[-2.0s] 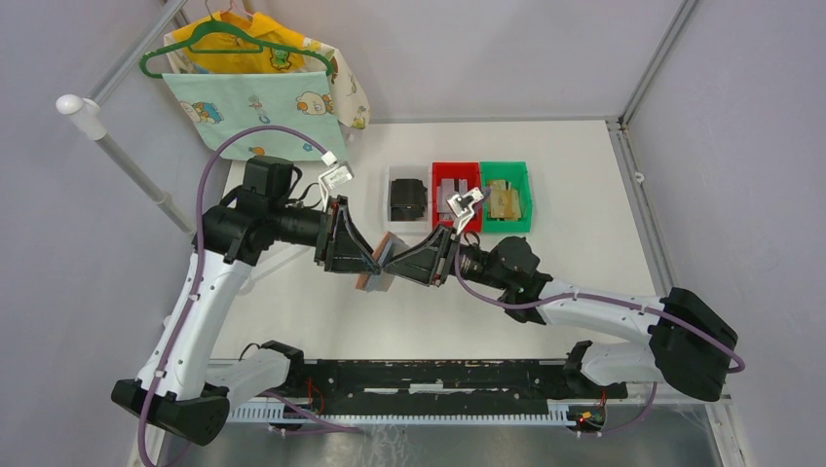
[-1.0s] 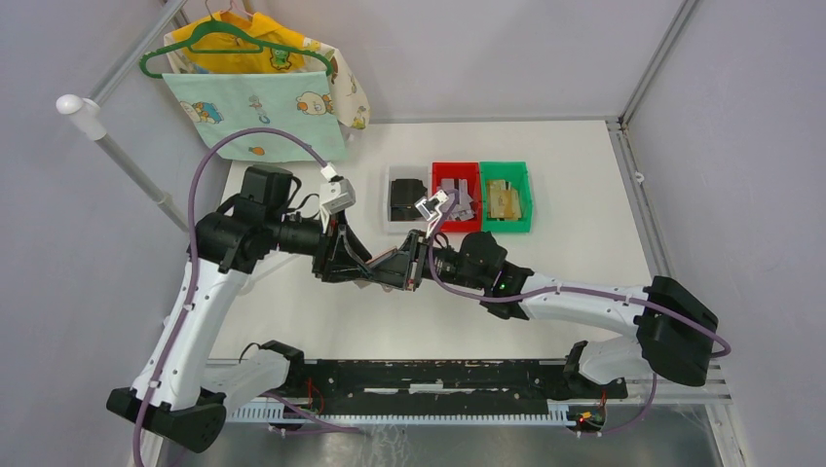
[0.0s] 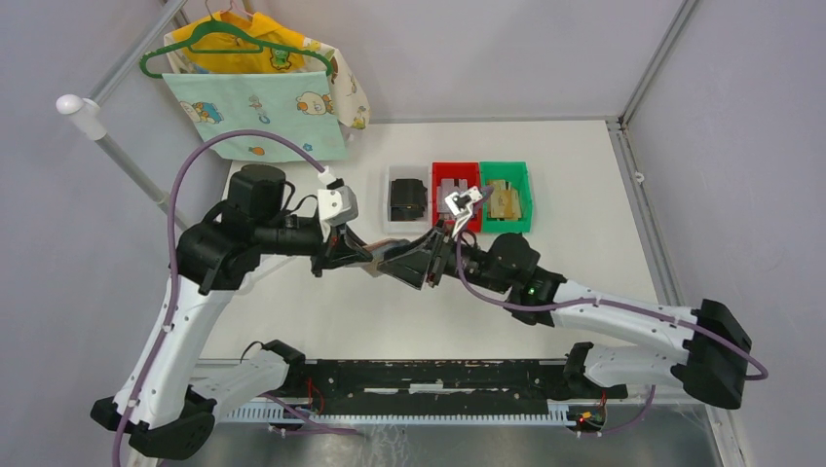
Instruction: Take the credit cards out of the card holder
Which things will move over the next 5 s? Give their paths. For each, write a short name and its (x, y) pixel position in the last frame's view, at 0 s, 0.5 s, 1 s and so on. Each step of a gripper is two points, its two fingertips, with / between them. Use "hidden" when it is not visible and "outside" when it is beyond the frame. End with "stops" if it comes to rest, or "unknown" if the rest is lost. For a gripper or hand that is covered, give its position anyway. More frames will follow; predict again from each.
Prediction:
tan leather card holder: (386, 257) (389, 269) (392, 281) (393, 289) (393, 289) (394, 297) (394, 298) (394, 286) (394, 259) (398, 245) (393, 248)
black credit card: hidden hidden hidden (381, 285) (378, 288) (378, 296) (378, 298) (381, 286) (387, 259) (390, 244) (385, 248)
gold credit card: hidden hidden hidden (404, 303) (404, 304) (404, 311) (404, 310) (408, 298) (415, 270) (419, 253) (414, 258)
robot's left gripper: (374, 256)/(374, 256) (384, 274)/(384, 274) (384, 281)/(384, 281) (384, 272)/(382, 289) (375, 283)/(372, 306) (375, 300)/(374, 306) (378, 297)/(377, 306) (382, 289)/(382, 291) (392, 260)/(393, 261) (395, 252)/(395, 253) (390, 258)/(390, 259)
robot's right gripper: (379, 262)/(385, 253) (401, 261)/(418, 225) (400, 287)/(402, 250) (393, 276)/(393, 276) (384, 282)/(384, 282) (379, 289)/(379, 289) (379, 292)/(379, 291) (377, 294)/(378, 274) (419, 265)/(423, 244) (400, 271)/(403, 260) (395, 273)/(396, 266)

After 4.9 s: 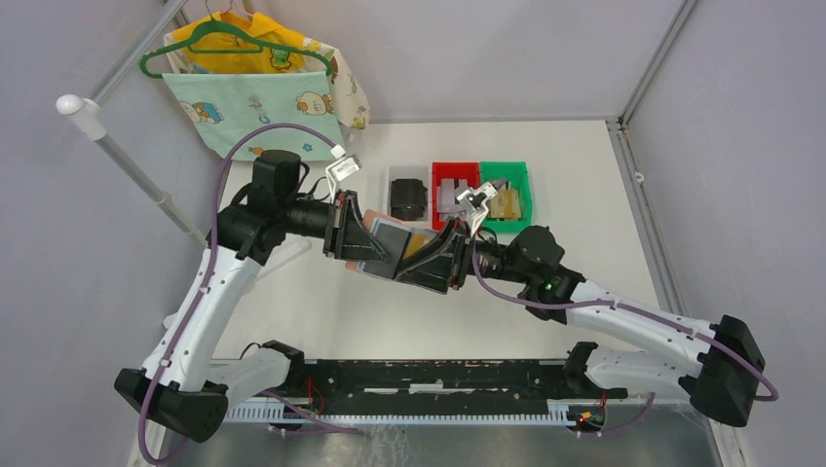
tan leather card holder: (394, 248) (387, 253) (392, 251) (392, 250) (389, 249) (390, 246) (383, 239) (384, 240) (380, 233) stops
black credit card: (386, 248) (381, 252) (385, 250) (385, 249) (383, 248) (390, 247) (392, 244) (401, 249) (444, 212) (429, 192) (411, 193)
gold credit card: (414, 257) (410, 263) (415, 262) (416, 261) (413, 259) (418, 257) (412, 250) (415, 251) (404, 243) stops
robot's left gripper: (391, 257)/(391, 258) (388, 261)/(388, 262) (390, 261)/(390, 263) (389, 258)/(389, 259) (387, 257)/(387, 257) (386, 254)/(385, 256) (380, 247)/(379, 248) (379, 246)/(378, 247) (373, 235)/(373, 237) (370, 244)/(370, 246) (370, 245)/(370, 247)
robot's right gripper: (397, 273)/(397, 264) (391, 270)/(391, 269) (396, 269)/(396, 269) (399, 264)/(399, 264) (395, 262)/(395, 259) (404, 259)/(404, 259) (397, 258)/(397, 255) (390, 251)/(390, 251) (456, 219)/(456, 219) (437, 198)/(437, 198) (404, 186)/(404, 186)

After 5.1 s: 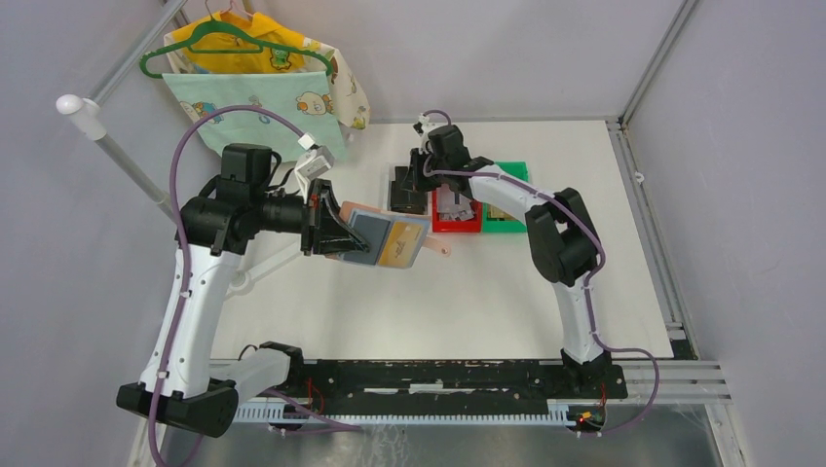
tan leather card holder: (379, 235) (381, 231) (381, 231) (383, 199) (382, 174) (384, 180) (388, 190) (394, 214) (385, 248) (377, 280) (380, 272)
gold credit card: (401, 244) (403, 240) (403, 240) (407, 202) (407, 174) (407, 178) (408, 187) (405, 209) (392, 241) (379, 271) (381, 262)
robot's left gripper: (370, 243)/(370, 245) (372, 239)/(372, 241) (372, 239)/(372, 241) (376, 201)/(376, 203) (378, 180)/(379, 181) (379, 187)/(379, 187) (378, 197)/(379, 199) (366, 210)/(377, 232) (375, 253)/(377, 276) (377, 270)/(377, 272) (380, 264)/(380, 264)
robot's right gripper: (404, 186)/(404, 186) (401, 187)/(404, 187) (400, 176)/(413, 174) (432, 219)/(451, 207) (424, 245)/(433, 235) (410, 209)/(406, 203) (407, 193)/(407, 193) (410, 222)/(410, 222) (399, 266)/(399, 266) (385, 272)/(385, 272) (401, 278)/(402, 258)

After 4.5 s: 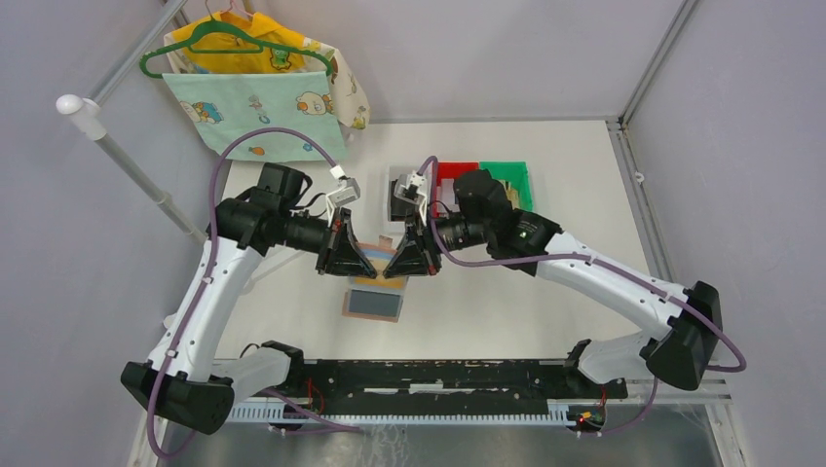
tan leather card holder: (377, 280) (380, 271) (383, 264) (381, 266) (390, 279) (389, 278) (389, 278) (390, 264) (391, 243) (390, 237) (390, 227)
gold credit card: (379, 271) (381, 262) (381, 255) (374, 260) (376, 274) (375, 274) (377, 275) (382, 259) (385, 237) (386, 231) (385, 226)
robot's left gripper: (377, 272)/(377, 272) (380, 262)/(380, 262) (381, 249)/(380, 264) (380, 251)/(380, 261) (377, 256)/(377, 269) (375, 268)/(375, 272) (376, 270)/(376, 271) (380, 248)/(380, 248) (383, 228)/(383, 228) (383, 226)/(383, 226) (381, 218)/(381, 218)
robot's right gripper: (385, 273)/(385, 272) (400, 275)/(401, 256) (388, 257)/(388, 257) (381, 259)/(381, 259) (389, 271)/(389, 271) (388, 271)/(388, 271) (388, 275)/(388, 270) (415, 237)/(427, 206) (400, 265)/(405, 252) (394, 258)/(398, 247) (388, 249)/(390, 242)

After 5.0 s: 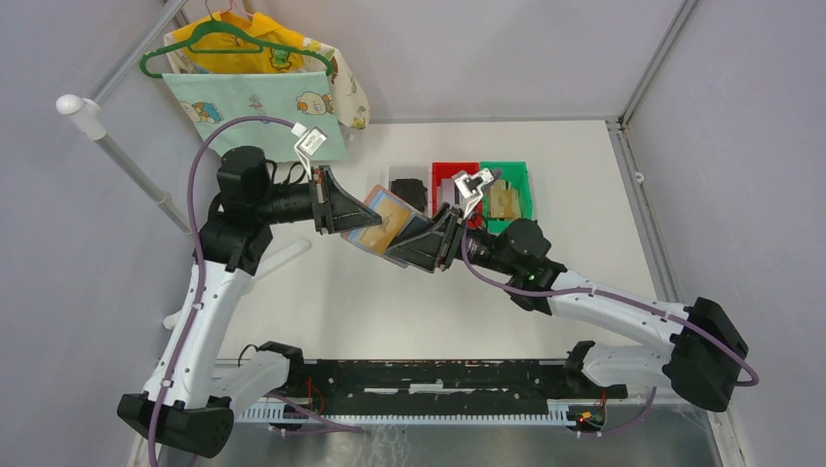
tan leather card holder: (390, 227) (390, 230) (391, 233) (390, 234) (388, 233) (387, 241) (386, 244) (387, 244) (387, 245) (387, 249) (385, 257)
gold credit card: (385, 226) (391, 231) (397, 237) (418, 233) (460, 215) (496, 199) (504, 199) (503, 200) (503, 200) (503, 200) hidden
robot's left gripper: (381, 218)/(381, 218) (381, 218)/(381, 218) (382, 221)/(382, 221) (383, 220)/(383, 220) (380, 223)/(380, 223) (379, 231)/(379, 231) (378, 233)/(378, 233) (379, 232)/(379, 233) (379, 233)/(379, 233) (379, 238)/(379, 238) (379, 244)/(379, 244)
robot's right gripper: (387, 248)/(389, 241) (390, 238)/(388, 235) (391, 239)/(391, 239) (406, 248)/(406, 248) (465, 217)/(465, 217) (503, 198)/(503, 198) (513, 201)/(513, 201) (504, 199)/(504, 199) (499, 188)/(510, 188) (475, 165)/(502, 154) (420, 234)/(430, 201)

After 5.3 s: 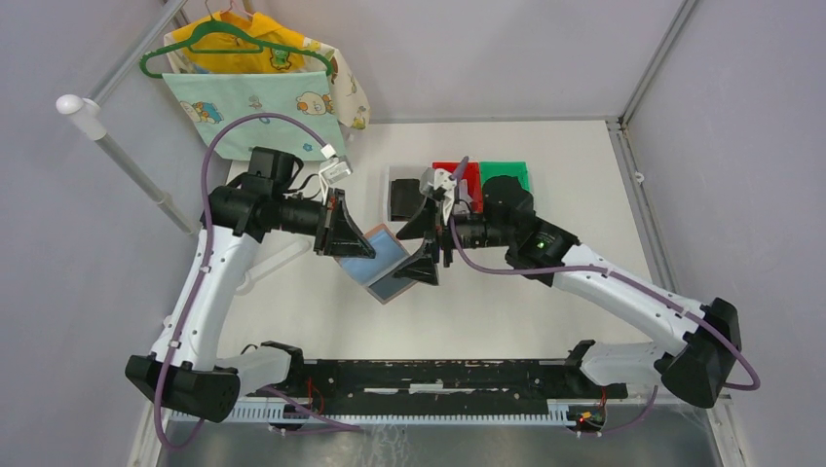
tan leather card holder: (381, 263) (378, 268) (375, 272) (377, 268) (380, 260) (382, 253) (385, 242) (386, 235) stops
robot's left gripper: (375, 252)/(375, 252) (371, 262)/(371, 262) (370, 253)/(371, 260) (371, 235)/(373, 255) (374, 240)/(373, 250) (376, 241)/(376, 241) (380, 226)/(380, 226) (380, 222)/(380, 222) stops
robot's right gripper: (393, 271)/(398, 236) (388, 279)/(390, 254) (377, 272)/(377, 272) (394, 255)/(394, 255) (395, 252)/(395, 252) (388, 260)/(385, 252) (415, 289)/(410, 279) (410, 292)/(407, 282) (407, 280)/(406, 272) (406, 275)/(405, 266) (404, 264)/(404, 257)

